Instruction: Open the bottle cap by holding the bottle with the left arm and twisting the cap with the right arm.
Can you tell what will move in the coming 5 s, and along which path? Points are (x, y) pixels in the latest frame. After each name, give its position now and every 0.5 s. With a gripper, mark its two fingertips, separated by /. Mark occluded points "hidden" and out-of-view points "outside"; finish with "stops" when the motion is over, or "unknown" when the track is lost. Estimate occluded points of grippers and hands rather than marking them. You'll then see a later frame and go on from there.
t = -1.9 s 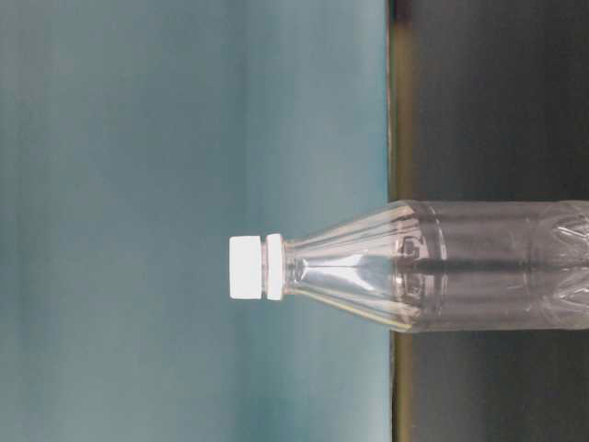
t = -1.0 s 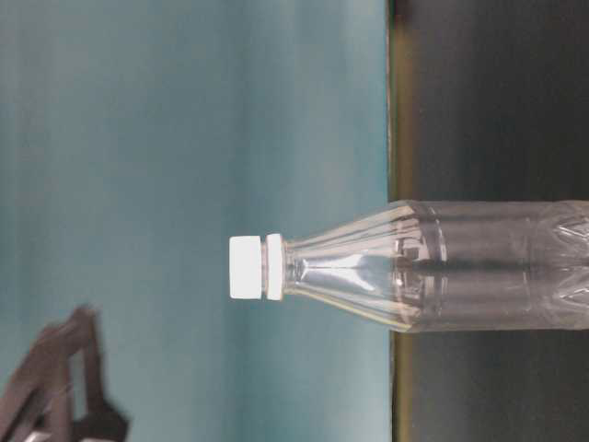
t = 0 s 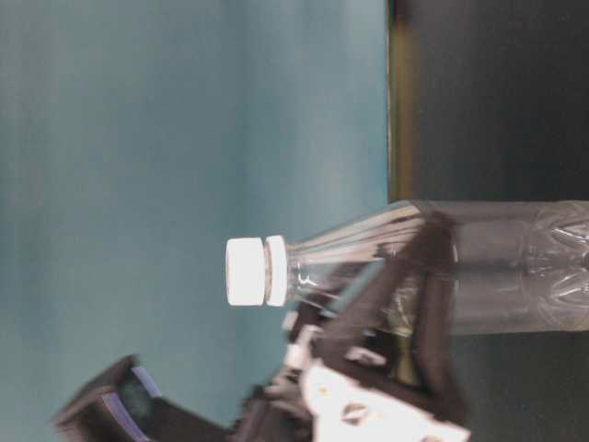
left gripper: outside outside outside outside (149, 242)/(197, 175) (205, 273)/(231, 195) (242, 298)/(254, 214) (249, 304)/(257, 226) (256, 297)/(257, 235) (260, 289)/(257, 244) (264, 275)/(258, 265)
right gripper: (441, 218)/(387, 244) (521, 222)/(464, 238) (555, 221)/(498, 234) (555, 218)/(499, 232) (556, 214)/(501, 230) (556, 213)/(501, 230) (557, 213)/(502, 230) (558, 213)/(502, 230) (558, 213)/(502, 230) (559, 213)/(503, 231) (562, 217)/(505, 233)

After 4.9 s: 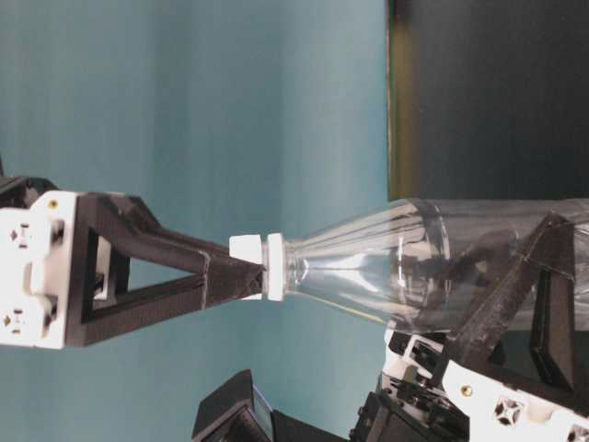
left gripper: (263, 278)/(258, 260) (265, 261)/(257, 285) (264, 254)/(254, 290) (262, 247)/(250, 294) (162, 262)/(167, 241) (158, 297)/(179, 232) (237, 310)/(248, 241) (248, 298)/(254, 249) (251, 282)/(253, 265) (255, 263)/(251, 285) (257, 252)/(248, 296)

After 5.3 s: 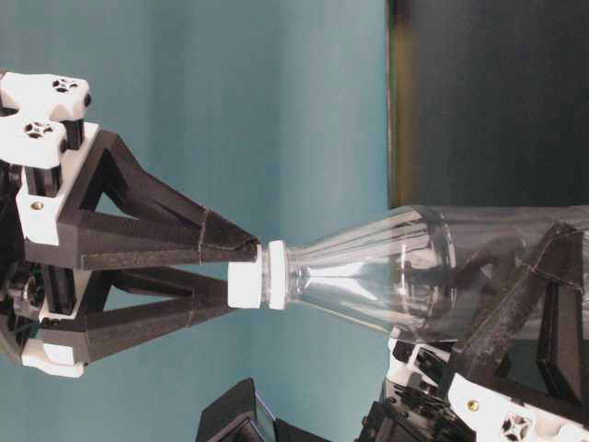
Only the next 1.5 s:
left gripper: (257, 250)/(248, 298) (258, 251)/(248, 296) (153, 252)/(148, 300) (38, 177)/(70, 189)

